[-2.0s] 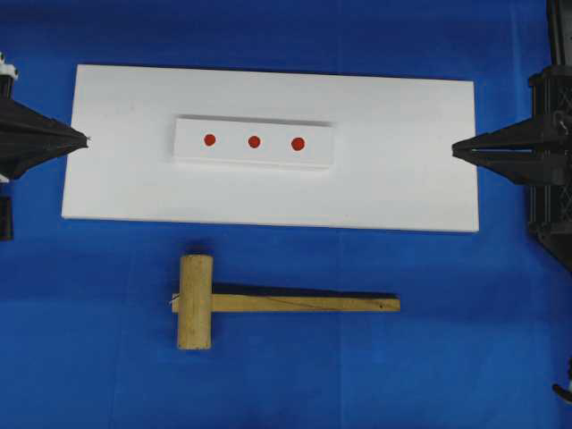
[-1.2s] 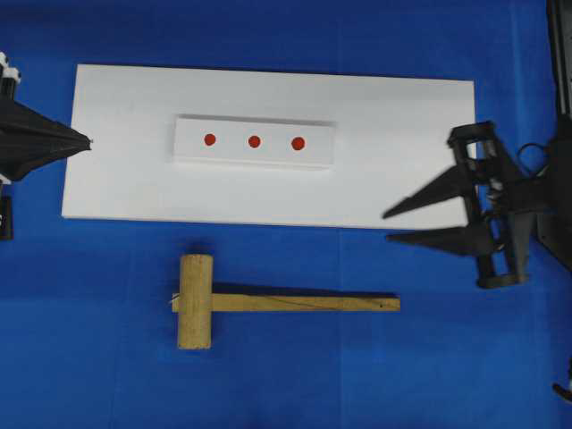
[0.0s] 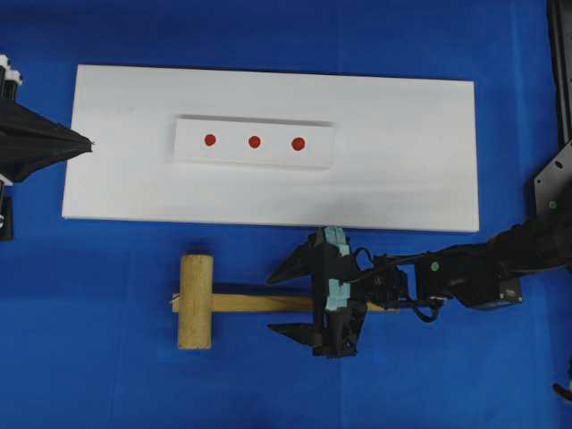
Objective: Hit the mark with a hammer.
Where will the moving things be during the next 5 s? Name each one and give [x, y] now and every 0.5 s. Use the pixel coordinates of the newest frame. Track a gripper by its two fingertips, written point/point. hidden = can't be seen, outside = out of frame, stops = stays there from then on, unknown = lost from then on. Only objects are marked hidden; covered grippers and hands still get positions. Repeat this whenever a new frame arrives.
wooden hammer: [285, 302] [285, 304] [285, 307] [290, 296] [288, 216] [287, 153] [281, 110] stops
left gripper: [92, 142]/[92, 150] [91, 142]/[91, 150] [89, 142]/[89, 151] [86, 142]/[86, 151] [87, 144]/[87, 152] [87, 144]/[87, 152] [86, 142]/[86, 150] [87, 122]/[85, 143] [92, 95]/[88, 147] [126, 80]/[129, 129] [182, 70]/[188, 116]
right gripper: [267, 282]/[267, 326] [266, 289]/[268, 328] [265, 296]/[267, 319] [269, 284]/[271, 306] [264, 207]/[265, 225] [265, 143]/[265, 165] [257, 95]/[261, 118] [254, 92]/[259, 115] stops

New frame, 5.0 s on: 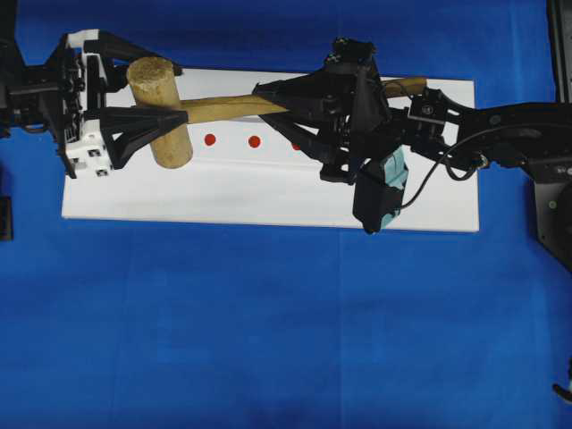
wooden hammer: [278, 106] [278, 111] [278, 117] [277, 124] [277, 131] [277, 133] [278, 135] [301, 131] [322, 128] [309, 127] [296, 127]
left gripper: [181, 70]/[188, 116] [184, 77]/[188, 114] [185, 85]/[188, 119] [184, 95]/[188, 136] [186, 104]/[188, 145] [187, 106]/[189, 147] [186, 108]/[187, 149] [156, 106]/[157, 156] [127, 104]/[128, 162] [103, 108]/[104, 165] [80, 112]/[80, 167]
right gripper: [252, 91]/[258, 114] [253, 96]/[259, 119] [255, 100]/[261, 130] [260, 103]/[266, 152] [264, 102]/[265, 153] [258, 126]/[257, 143] [258, 129]/[257, 145] [287, 125]/[284, 142] [313, 122]/[309, 138] [301, 122]/[296, 138] [290, 121]/[284, 137]

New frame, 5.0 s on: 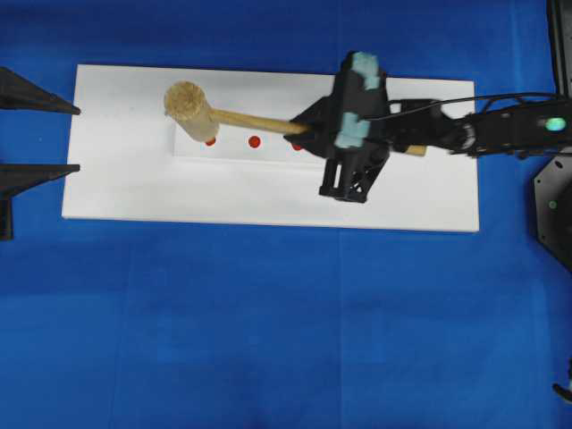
wooden hammer: [296, 126] [298, 143] [329, 133] [350, 129] [363, 129] [394, 132] [393, 155] [393, 142] [357, 140] [304, 142] [294, 145]
left gripper: [80, 112]/[80, 167] [80, 112]/[80, 167] [80, 112]/[80, 167] [80, 112]/[80, 167] [80, 112]/[80, 167] [80, 112]/[80, 167] [80, 112]/[80, 167] [80, 112]/[80, 167] [80, 112]/[80, 167] [90, 111]/[91, 167] [115, 110]/[116, 166]
right gripper: [290, 121]/[284, 137] [295, 138]/[288, 155] [324, 129]/[315, 145] [344, 125]/[335, 140] [358, 126]/[348, 141] [389, 129]/[377, 145] [388, 151]/[378, 167] [385, 139]/[375, 155] [350, 136]/[341, 153] [299, 138]/[292, 155] [288, 142]/[281, 158]

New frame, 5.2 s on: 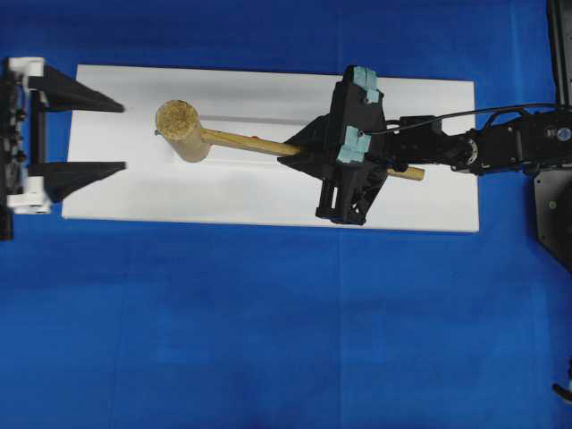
wooden hammer: [290, 146] [290, 146] [290, 149] [289, 152] [287, 154] [271, 168] [273, 167] [273, 173] [273, 173] [274, 173] [289, 164]
left gripper: [124, 109]/[126, 165] [184, 103]/[188, 159] [208, 105]/[213, 155] [210, 113]/[213, 150] [209, 115]/[212, 152] [202, 123]/[207, 156] [204, 136]/[209, 143] [203, 139]/[206, 147] [203, 139]/[206, 147] [203, 139]/[205, 147] [195, 141]/[197, 148]
right gripper: [284, 143]/[277, 159] [284, 144]/[277, 160] [283, 146]/[277, 163] [283, 150]/[277, 167] [281, 149]/[277, 170] [279, 131]/[271, 180] [276, 133]/[270, 183] [265, 139]/[263, 189] [257, 161]/[260, 181] [258, 161]/[261, 181] [271, 154]/[272, 174]

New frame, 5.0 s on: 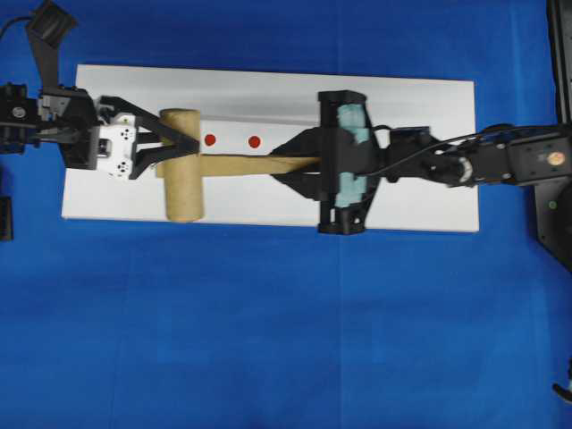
wooden hammer: [287, 164] [344, 162] [349, 214] [347, 281] [293, 295] [271, 305] [277, 307] [279, 307] stops
left gripper: [198, 141]/[199, 148] [135, 125]/[139, 143] [128, 112]/[132, 156] [128, 105]/[130, 158] [127, 104]/[130, 157] [127, 105]/[129, 158] [125, 107]/[129, 160] [125, 107]/[129, 159] [125, 107]/[129, 159] [125, 107]/[128, 159] [117, 106]/[120, 158]
right gripper: [269, 154]/[270, 174] [325, 151]/[322, 173] [330, 203]/[328, 224] [327, 270]/[323, 292] [278, 284]/[273, 306] [260, 295]/[256, 316] [269, 298]/[265, 318] [269, 295]/[265, 319] [267, 280]/[265, 326] [272, 247]/[271, 299] [302, 189]/[298, 241]

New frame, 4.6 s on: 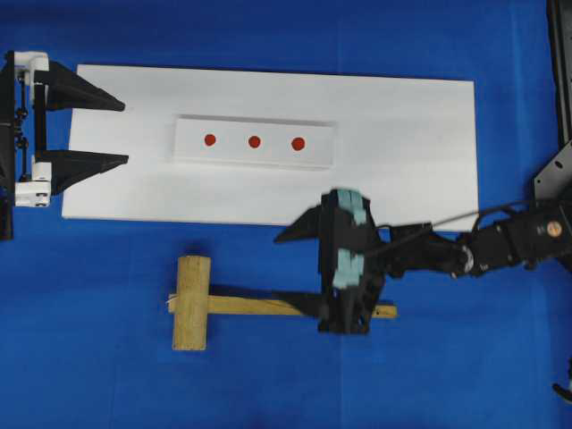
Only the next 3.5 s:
left gripper: [125, 107]/[128, 159] [115, 105]/[118, 158] [105, 103]/[108, 157] [93, 111]/[95, 164] [82, 121]/[81, 173] [70, 131]/[67, 182] stops
right gripper: [273, 240]/[272, 293] [309, 174]/[306, 227] [345, 109]/[340, 161] [382, 107]/[377, 158] [418, 122]/[416, 172] [455, 137]/[454, 187] stops

